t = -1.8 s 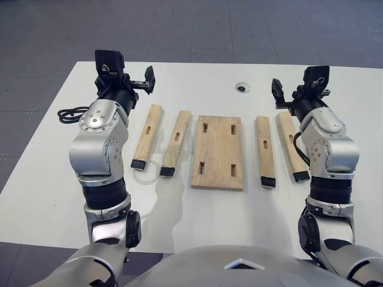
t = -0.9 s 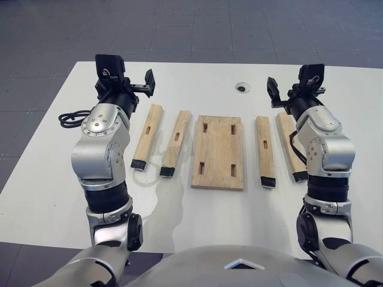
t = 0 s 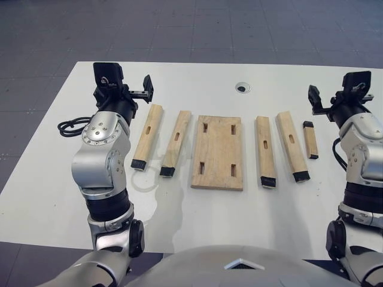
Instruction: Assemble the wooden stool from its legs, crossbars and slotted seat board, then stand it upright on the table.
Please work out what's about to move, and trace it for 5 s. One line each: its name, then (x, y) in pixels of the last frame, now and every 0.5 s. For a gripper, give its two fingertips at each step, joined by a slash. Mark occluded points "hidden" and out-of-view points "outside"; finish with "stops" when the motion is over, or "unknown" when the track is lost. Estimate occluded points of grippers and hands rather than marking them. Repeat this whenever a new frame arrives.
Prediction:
short wooden crossbar with black ends: (311, 140) (311, 140) (310, 141) (309, 140) (333, 130) (244, 45) (211, 58) (198, 63) (198, 60) (180, 66) (150, 78)
left gripper: (101, 75)/(148, 75) (102, 81)/(149, 81) (104, 81)/(150, 80) (105, 81)/(152, 81) (98, 81)/(147, 80) (187, 53)/(198, 29) (198, 55)/(209, 33) (193, 45)/(204, 37) (185, 34)/(197, 35) (167, 40)/(178, 42) (137, 54)/(148, 57)
right gripper: (311, 85)/(356, 85) (301, 140)/(335, 139) (304, 142)/(329, 141) (305, 143)/(321, 141) (329, 134)/(341, 133) (241, 53)/(254, 48) (209, 68)/(222, 60) (197, 74)/(209, 64) (197, 71)/(211, 61) (212, 71)/(235, 62) (237, 74)/(273, 68)

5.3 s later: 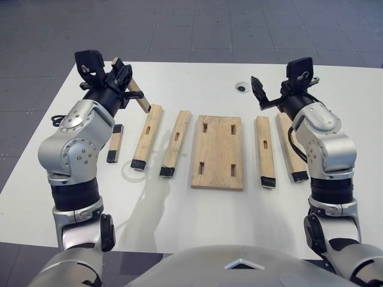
short wooden crossbar with black ends: (132, 85) (135, 112) (136, 113) (140, 116) (143, 121) (141, 120) (146, 123) (145, 122) (145, 122) (146, 123) (147, 126)
slotted wooden stool leg: (147, 137) (147, 137) (147, 137) (149, 139) (150, 141) (149, 141) (155, 145) (155, 144) (155, 144) (155, 145) (156, 148)
left gripper: (119, 62)/(129, 66) (126, 92)/(135, 95) (128, 93)/(136, 96) (132, 97)/(140, 100) (136, 104)/(144, 105) (133, 103)/(141, 105) (137, 106)/(145, 107) (123, 96)/(145, 96) (95, 45)/(138, 44) (103, 45)/(146, 43) (117, 80)/(156, 79)

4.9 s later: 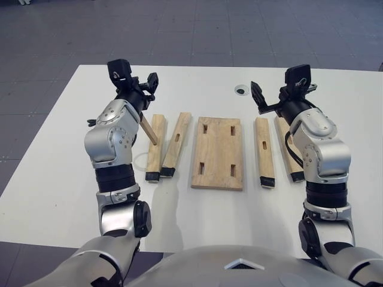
short wooden crossbar with black ends: (146, 126) (149, 126) (151, 126) (149, 126) (145, 126) (151, 99) (184, 1) (195, 2) (196, 7) (213, 25) (236, 27)
slotted wooden stool leg: (156, 148) (156, 148) (156, 148) (156, 148) (154, 147) (164, 122) (208, 34) (222, 41) (230, 52) (251, 57) (268, 49)
left gripper: (119, 75)/(156, 74) (113, 100)/(156, 99) (115, 124)/(158, 124) (131, 146)/(161, 147) (143, 154)/(159, 156) (153, 133)/(167, 135) (195, 56)/(208, 57) (209, 63)/(221, 65) (214, 75)/(227, 79) (201, 77)/(211, 82) (193, 132)/(203, 147)
right gripper: (251, 81)/(296, 78) (254, 89)/(298, 86) (254, 95)/(297, 91) (250, 96)/(293, 93) (253, 92)/(296, 89) (259, 66)/(298, 61) (225, 38)/(233, 22) (213, 36)/(221, 23) (209, 47)/(216, 40) (228, 64)/(233, 63) (246, 59)/(249, 60)

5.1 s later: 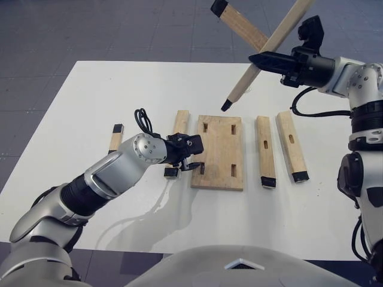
short wooden crossbar with black ends: (241, 26) (237, 49) (227, 87) (217, 105) (209, 107) (208, 104) (208, 103) (208, 102) (208, 102) (209, 102) (215, 104)
slotted wooden stool leg: (271, 47) (268, 61) (259, 95) (249, 111) (242, 111) (240, 106) (240, 105) (241, 103) (241, 103) (242, 103) (249, 106)
wooden seat board with four slots: (218, 152) (214, 159) (202, 166) (202, 166) (201, 165) (201, 164) (202, 162) (203, 161) (203, 161) (203, 161) (206, 163)
left gripper: (192, 146)/(202, 164) (189, 154)/(196, 174) (178, 158)/(179, 178) (178, 158)/(179, 178) (179, 158)/(180, 178) (179, 157)/(181, 178) (181, 156)/(183, 177) (183, 155)/(185, 176) stops
right gripper: (250, 57)/(253, 59) (244, 76)/(246, 80) (239, 105)/(238, 113) (233, 118)/(229, 129) (227, 123)/(222, 136) (223, 129)/(220, 139) (230, 127)/(223, 141) (256, 85)/(243, 102) (302, 1)/(281, 16) (249, 0)/(234, 0) (253, 15)/(237, 12)

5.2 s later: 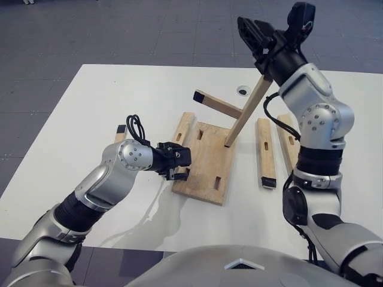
short wooden crossbar with black ends: (218, 105) (231, 102) (235, 102) stops
slotted wooden stool leg: (251, 107) (265, 102) (269, 100) stops
wooden seat board with four slots: (207, 163) (225, 161) (231, 161) stops
slotted wooden stool leg: (293, 146) (293, 146) (292, 147) (295, 146) (325, 101) (291, 60) (221, 45) (209, 48) (190, 52) (165, 55) (164, 54)
left gripper: (186, 156)/(188, 176) (198, 157)/(207, 175) (202, 157)/(216, 174) (197, 138)/(218, 155) (193, 99)/(216, 115) (213, 69)/(227, 82) (240, 47)/(244, 58) (236, 50)/(241, 59) (222, 52)/(227, 61) (195, 54)/(200, 64) (196, 55)/(203, 68)
right gripper: (255, 20)/(239, 17) (318, 99)/(284, 98) (316, 133)/(285, 133) (314, 155)/(291, 157) (336, 117)/(319, 116) (307, 82)/(295, 89) (249, 70)/(243, 88) (239, 76)/(234, 95) (240, 99)/(234, 120) (254, 146)/(248, 173) (254, 152)/(247, 181)

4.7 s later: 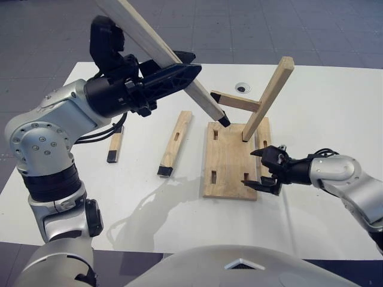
short wooden crossbar with black ends: (235, 102) (234, 102) (234, 115) (232, 116) (231, 116) (230, 115) (223, 113) (218, 113) (219, 118) (220, 121) (220, 121)
slotted wooden stool leg: (269, 100) (266, 98) (266, 105) (263, 103) (261, 103) (261, 103) (254, 101) (249, 101) (251, 106) (252, 109) (252, 109)
wooden seat board with four slots: (231, 161) (234, 160) (243, 172) (245, 173) (244, 173) (241, 172) (237, 169) (233, 169) (233, 174) (232, 178) (232, 178)
slotted wooden stool leg: (163, 55) (164, 54) (163, 94) (182, 115) (189, 119) (192, 119) (189, 117) (185, 117) (186, 120) stops
left gripper: (195, 56)/(202, 68) (197, 55)/(204, 68) (194, 105)/(200, 118) (202, 119)/(208, 129) (205, 121)/(212, 132) (207, 121)/(215, 133) (203, 119)/(212, 132) (200, 119)/(207, 132) (201, 123)/(208, 136) (202, 126)/(209, 139) (202, 126)/(209, 139)
right gripper: (250, 154)/(241, 182) (257, 151)/(251, 180) (267, 158)/(266, 189) (269, 151)/(269, 181) (266, 149)/(265, 179) (261, 148)/(260, 177) (257, 148)/(256, 178) (256, 145)/(253, 175) (258, 134)/(252, 165) (288, 81)/(268, 102) (335, 0)/(302, 3)

